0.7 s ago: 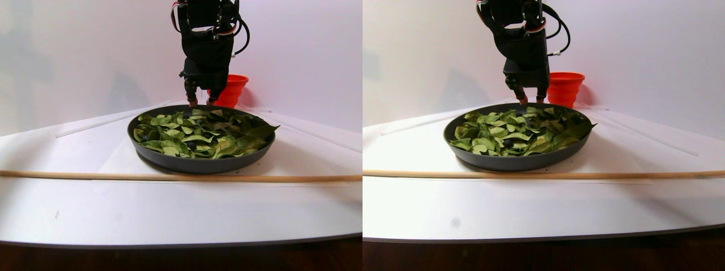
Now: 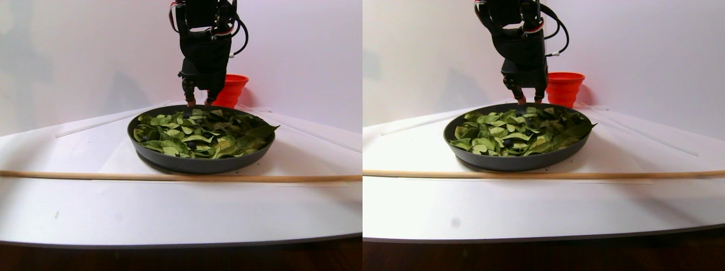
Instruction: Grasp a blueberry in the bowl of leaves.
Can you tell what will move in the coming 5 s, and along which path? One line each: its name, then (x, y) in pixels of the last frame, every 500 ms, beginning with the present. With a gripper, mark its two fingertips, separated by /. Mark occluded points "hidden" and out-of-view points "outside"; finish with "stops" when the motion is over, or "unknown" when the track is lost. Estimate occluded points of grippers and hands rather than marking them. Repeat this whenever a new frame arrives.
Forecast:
black robot gripper: (191, 107)/(208, 106) (188, 108)/(205, 107) (184, 109)/(201, 109) (181, 110)/(199, 110) (179, 110)/(197, 110) (176, 113)/(193, 113) (176, 115)/(194, 115) (180, 116)/(196, 116) stops

